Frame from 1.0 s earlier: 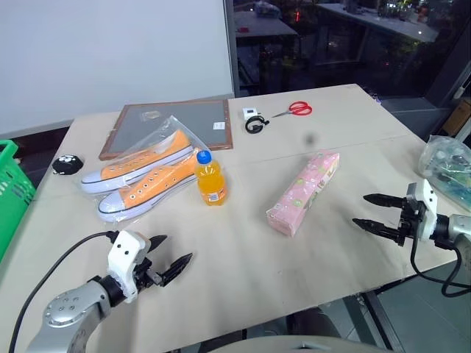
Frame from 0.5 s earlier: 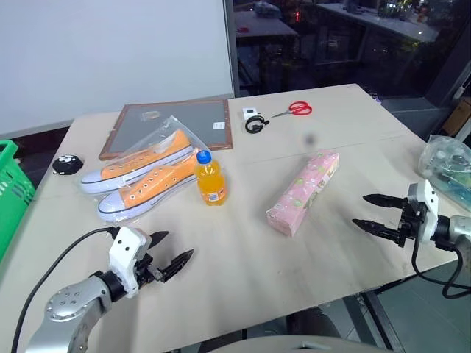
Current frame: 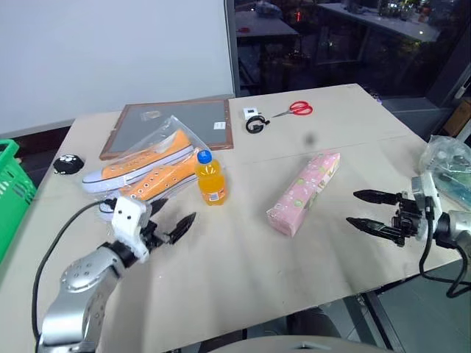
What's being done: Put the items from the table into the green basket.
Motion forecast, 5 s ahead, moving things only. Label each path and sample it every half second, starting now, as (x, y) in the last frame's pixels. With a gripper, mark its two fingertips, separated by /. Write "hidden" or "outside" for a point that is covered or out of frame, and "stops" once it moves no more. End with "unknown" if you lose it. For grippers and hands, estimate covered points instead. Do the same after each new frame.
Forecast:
orange drink bottle with blue cap: (210, 179) (211, 179) (212, 178) (197, 165) hidden hidden hidden hidden hidden hidden hidden
long pink tissue pack: (304, 193) (304, 193) (304, 193) (305, 193) (308, 194) (313, 197) (313, 197) (318, 199) (310, 196) (296, 192) (284, 191)
left gripper: (168, 199)/(196, 213) (180, 185)/(209, 197) (192, 172)/(222, 181) (182, 156)/(212, 163) outside outside outside (22, 102)/(60, 140) (263, 169)/(280, 193) (287, 183)/(304, 204) (282, 181)/(299, 195)
right gripper: (352, 193)/(346, 218) (346, 179)/(339, 207) (340, 165)/(333, 195) (334, 155)/(327, 187) (325, 147)/(319, 181) (318, 143)/(316, 179) (312, 151)/(315, 190) (322, 146)/(319, 179) (355, 172)/(347, 200) (378, 194)/(365, 221) (381, 199)/(366, 226)

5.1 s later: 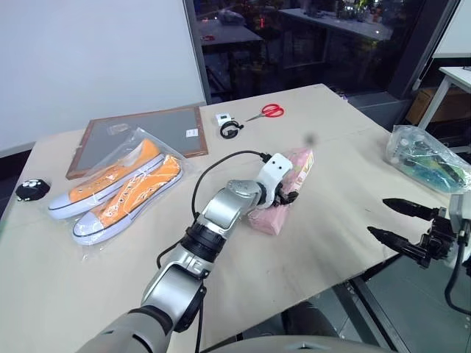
long pink tissue pack: (282, 191) (274, 184) (266, 174) (199, 150) (158, 135) hidden hidden hidden hidden hidden hidden
left gripper: (281, 180)/(298, 193) (265, 174)/(281, 182) (254, 163)/(270, 171) (185, 145)/(200, 150) (143, 135)/(158, 138) outside outside outside outside outside outside
right gripper: (382, 200)/(366, 227) (382, 197)/(366, 225) (380, 193)/(365, 221) (352, 163)/(341, 195) (317, 140)/(312, 176) (282, 132)/(282, 170) (255, 124)/(256, 163) (257, 122)/(256, 161) (259, 121)/(256, 159) (274, 133)/(269, 167) (288, 146)/(281, 176)

